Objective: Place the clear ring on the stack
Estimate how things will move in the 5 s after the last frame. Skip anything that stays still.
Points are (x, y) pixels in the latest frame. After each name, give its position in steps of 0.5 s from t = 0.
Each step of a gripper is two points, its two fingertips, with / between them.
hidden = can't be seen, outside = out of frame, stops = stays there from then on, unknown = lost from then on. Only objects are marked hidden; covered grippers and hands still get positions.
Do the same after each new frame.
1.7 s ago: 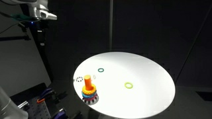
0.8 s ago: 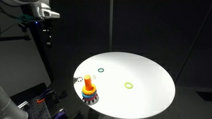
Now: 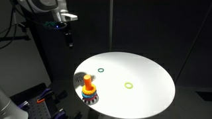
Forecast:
gripper: (72, 50)/(69, 47) (81, 55)/(76, 51) (82, 55)/(77, 52) (86, 58)/(81, 54) (89, 65)/(84, 60) (90, 74)/(86, 68) (93, 77)/(89, 72) (94, 78)/(89, 73) stops

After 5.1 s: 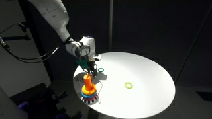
clear ring: (92, 77) (92, 77) (92, 77) (93, 77) (93, 76) (93, 72) (92, 67) (89, 67) (87, 69) (86, 72) (86, 74)
gripper: (94, 78)/(89, 74) (94, 79)/(89, 74) (94, 79)/(89, 75) (94, 80)/(89, 75) (95, 79)/(90, 74) (97, 73)/(92, 69) (96, 69)/(91, 65) (93, 68)/(88, 63) (89, 73)/(85, 66) (89, 76)/(85, 68) (89, 78)/(85, 70)

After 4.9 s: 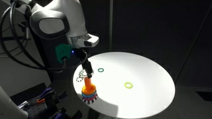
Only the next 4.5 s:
clear ring: (86, 74) (86, 76) (86, 78) (86, 78) (86, 77) (87, 76) (87, 76) (88, 82) (88, 86) (88, 86)
gripper: (89, 78)/(85, 70) (89, 80)/(84, 72) (89, 82)/(84, 74) (89, 82)/(84, 73) (89, 81)/(84, 72) (91, 79)/(85, 72) (91, 79)/(85, 72) (90, 82)/(85, 75) (89, 82)/(83, 75) (88, 77)/(82, 70)

